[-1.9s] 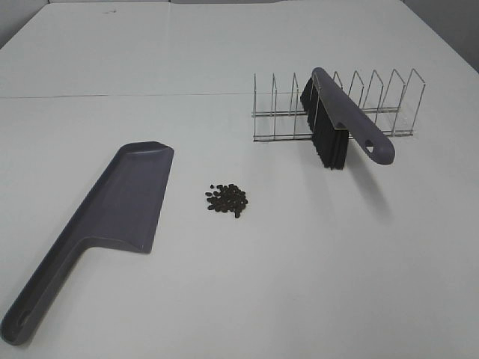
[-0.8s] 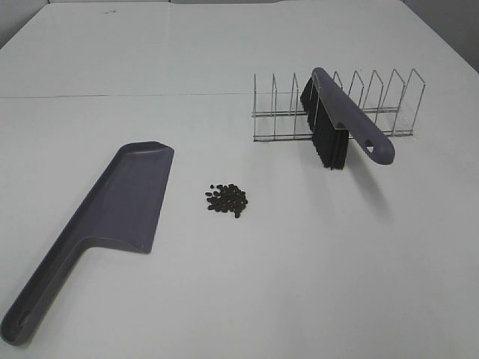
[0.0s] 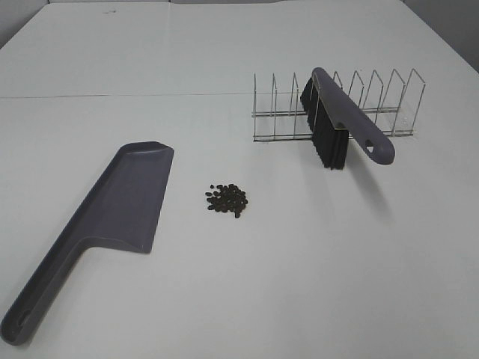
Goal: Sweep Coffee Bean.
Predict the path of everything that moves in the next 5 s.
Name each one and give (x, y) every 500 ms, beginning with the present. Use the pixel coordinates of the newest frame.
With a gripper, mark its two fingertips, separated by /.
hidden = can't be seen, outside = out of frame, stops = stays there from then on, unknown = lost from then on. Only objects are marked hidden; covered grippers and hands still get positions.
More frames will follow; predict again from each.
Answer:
left gripper: outside outside outside outside outside outside outside (70, 275)/(3, 251) (79, 270)/(21, 254) (80, 266)/(37, 256) (72, 263)/(46, 255)

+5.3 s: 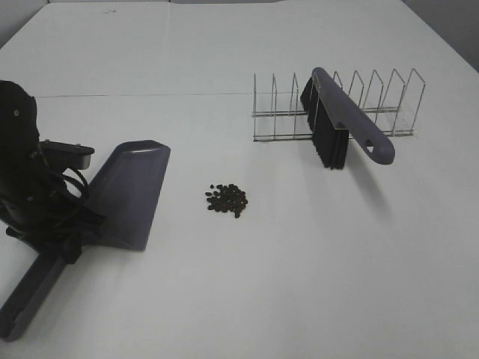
dark gray dustpan: (96, 224) (95, 231) (96, 232) (95, 224) (88, 207) (86, 212) (85, 216) (85, 217) (85, 217) (84, 216) (81, 208)
gray hand brush with black bristles: (340, 120) (340, 120) (340, 120) (340, 120) (340, 120) (340, 120) (340, 120) (340, 120) (341, 120) (342, 116) (356, 109)
left gripper: (72, 263)/(46, 255) (72, 275)/(44, 268) (75, 276)/(46, 271) (73, 266)/(43, 261) (66, 251)/(36, 244) (64, 253)/(33, 246) (62, 255)/(31, 248) (62, 255)/(31, 248) (62, 255)/(31, 248) (62, 254)/(31, 246) (59, 247)/(27, 239)
right gripper: outside outside outside outside (415, 93)/(471, 96) (363, 98)/(414, 102) (317, 108)/(363, 110) (318, 122)/(360, 121) (324, 125)/(351, 122) (326, 122)/(349, 119) (336, 115)/(362, 112)

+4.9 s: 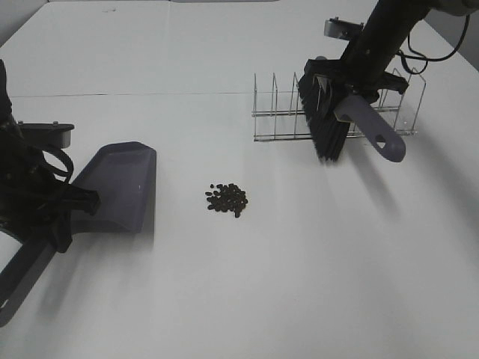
dark gray dustpan: (83, 214) (80, 196) (127, 212) (137, 221) (137, 217) stops
gray hand brush with black bristles: (343, 111) (392, 102) (408, 97) (412, 100) (392, 133) (336, 190) (273, 208) (213, 208) (184, 192) (207, 171) (231, 150)
pile of coffee beans: (227, 200) (227, 200) (227, 200) (227, 200) (227, 200) (227, 200) (225, 200) (222, 200) hidden hidden (139, 200)
left gripper: (61, 253)/(30, 245) (58, 234)/(23, 225) (101, 250)/(71, 239) (111, 263)/(85, 252) (109, 257)/(84, 247) stops
right gripper: (326, 118)/(349, 115) (365, 108)/(396, 105) (384, 108)/(419, 102) (386, 114)/(420, 108) (367, 143)/(398, 137) (313, 194)/(338, 187) (250, 206)/(276, 202) (192, 203)/(220, 204) (167, 185)/(195, 190) (189, 169)/(216, 170) (210, 153)/(237, 150)

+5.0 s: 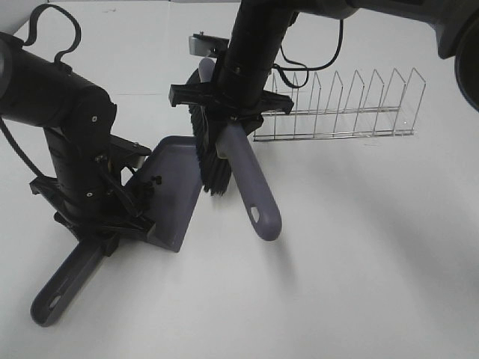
dark gray dustpan: (135, 215) (138, 216) (138, 217) (140, 219) (142, 220) stops
gray hand brush with black bristles: (231, 150) (280, 155) (354, 186) (409, 180) (440, 189) (444, 197) (427, 204) (404, 193) (386, 171) (383, 162) (370, 142)
left gripper: (109, 256)/(83, 245) (110, 258)/(85, 247) (112, 259)/(86, 248) (115, 261)/(89, 251) (118, 263)/(91, 253) (119, 263)/(92, 253) (119, 263)/(92, 253) (119, 263)/(92, 253) (119, 263)/(92, 253) stops
right gripper: (210, 153)/(237, 150) (251, 155)/(283, 149) (321, 187)/(355, 177) (381, 189)/(418, 180) (417, 198)/(454, 189) (418, 205)/(457, 196) (402, 213)/(437, 204) (381, 201)/(412, 194) (363, 179)/(392, 173) (362, 169)/(390, 164) (350, 149)/(376, 145)

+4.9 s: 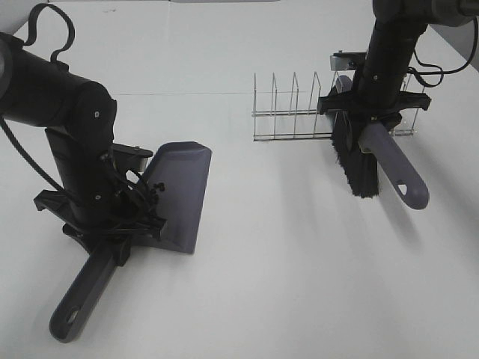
dark gray dustpan: (143, 222) (142, 224) (141, 226) (141, 227) (141, 227) (151, 216) (163, 204) (170, 196) stops
gray hand brush with black bristles: (371, 144) (365, 129) (360, 123) (358, 122) (360, 119) stops
pile of coffee beans: (144, 207) (143, 209) (142, 211) (142, 212) (142, 212) (151, 203) (160, 193) (166, 187) stops
left gripper: (121, 266)/(93, 257) (120, 268)/(92, 259) (119, 270)/(91, 261) (118, 271)/(91, 261) (118, 271)/(91, 261) (129, 259)/(102, 250) (142, 245)/(116, 237) (151, 236)/(124, 228) (163, 236)/(119, 228) (155, 232)/(109, 225) (111, 185)/(71, 177)
right gripper: (350, 150)/(376, 147) (345, 137)/(371, 133) (341, 131)/(366, 128) (322, 130)/(369, 124) (322, 111)/(371, 109) (348, 130)/(403, 131) (377, 156)/(440, 159) (413, 192)/(478, 197) (438, 200)/(478, 205) (437, 200)/(478, 205) (432, 199)/(478, 203)

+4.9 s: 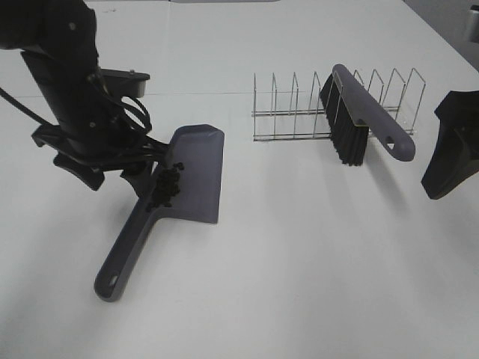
left gripper: (143, 198)/(95, 190) (21, 148)/(6, 139) outside outside outside outside outside outside outside outside outside
right gripper: (433, 199)/(478, 203) (431, 198)/(478, 203) (451, 196)/(478, 201) outside outside outside outside outside outside outside outside

